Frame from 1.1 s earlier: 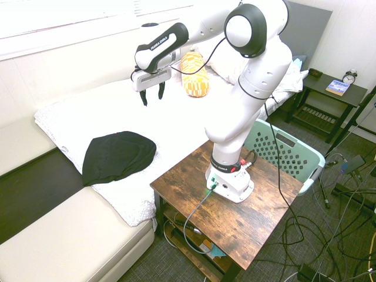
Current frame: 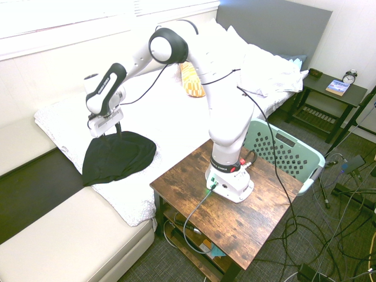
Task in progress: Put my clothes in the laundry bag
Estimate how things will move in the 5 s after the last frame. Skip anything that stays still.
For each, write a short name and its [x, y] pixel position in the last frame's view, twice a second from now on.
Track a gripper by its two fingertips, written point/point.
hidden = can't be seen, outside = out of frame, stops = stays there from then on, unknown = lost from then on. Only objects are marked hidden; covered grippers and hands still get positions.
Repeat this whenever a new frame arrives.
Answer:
black garment: [117, 157] [117, 157] [118, 157] [119, 157] [120, 157] [121, 155] [126, 144] [145, 98] [201, 61] [251, 77] [284, 108]
robot gripper: [106, 144]/[120, 136] [109, 154]/[124, 143] [113, 161]/[127, 147] [116, 161]/[130, 149] [118, 156]/[128, 148] [120, 146]/[123, 144] [119, 120]/[122, 118] [143, 61]/[146, 60] [201, 15]/[204, 14] [255, 35]/[258, 34] [290, 73]/[293, 70]

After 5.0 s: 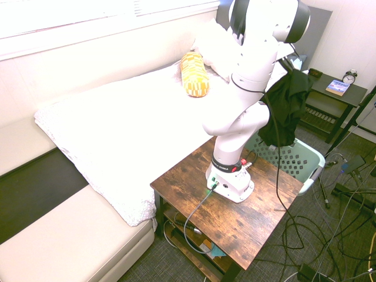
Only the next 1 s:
robot gripper: [290, 73]/[293, 70] [287, 99]/[291, 95] [233, 73]/[245, 68]

